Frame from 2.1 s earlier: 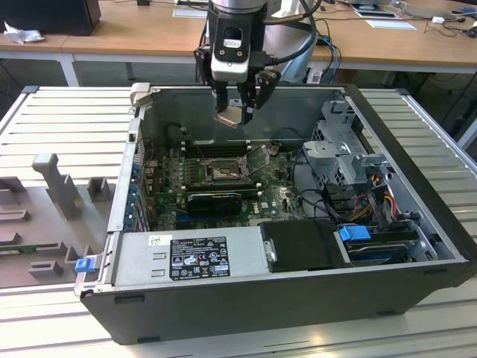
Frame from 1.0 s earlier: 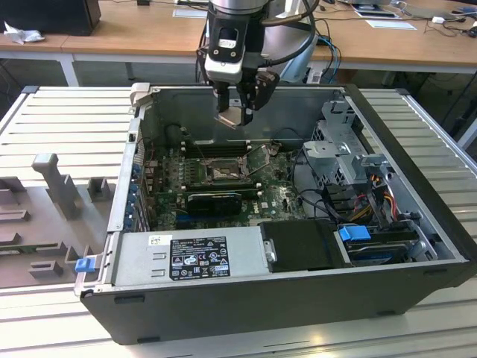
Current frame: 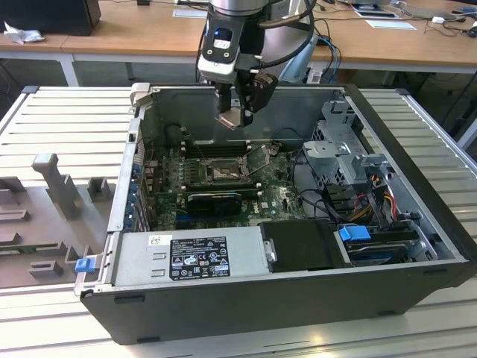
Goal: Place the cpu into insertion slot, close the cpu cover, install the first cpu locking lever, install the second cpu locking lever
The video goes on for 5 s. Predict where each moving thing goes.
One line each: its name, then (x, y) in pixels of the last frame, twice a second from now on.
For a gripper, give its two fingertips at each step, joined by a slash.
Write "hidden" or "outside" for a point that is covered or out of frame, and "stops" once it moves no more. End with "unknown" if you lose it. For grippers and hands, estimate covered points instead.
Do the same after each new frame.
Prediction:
silver CPU chip: (233, 117) (233, 119) (233, 120) (234, 122) (234, 124) (234, 126) (233, 129) (233, 132) (233, 135) (233, 137) (233, 139)
gripper: (244, 125)/(227, 113) (244, 127)/(228, 114) (243, 129)/(230, 115) (243, 131)/(231, 116) (242, 133)/(233, 118) (242, 137)/(233, 122) (241, 140)/(233, 125) (241, 142)/(233, 127) (241, 144)/(233, 129) (241, 146)/(233, 131) (240, 148)/(232, 133)

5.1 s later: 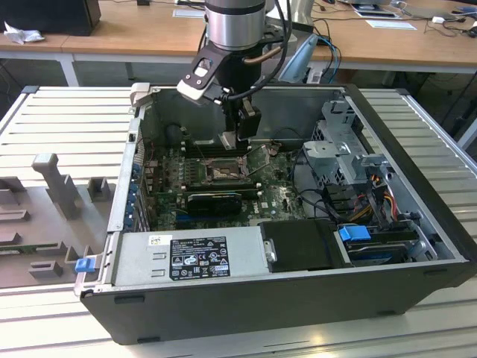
silver CPU chip: (233, 139) (232, 144) (232, 148) (232, 153) (232, 157) (232, 160) (230, 162) (229, 163) (228, 165) stops
gripper: (240, 149)/(232, 134) (240, 153)/(232, 137) (239, 157)/(233, 141) (238, 161)/(232, 146) (237, 167)/(233, 151) (236, 171)/(233, 155) (236, 170)/(233, 155) (232, 171)/(230, 156) (229, 172)/(227, 157) (228, 174)/(226, 159) (226, 176)/(225, 161)

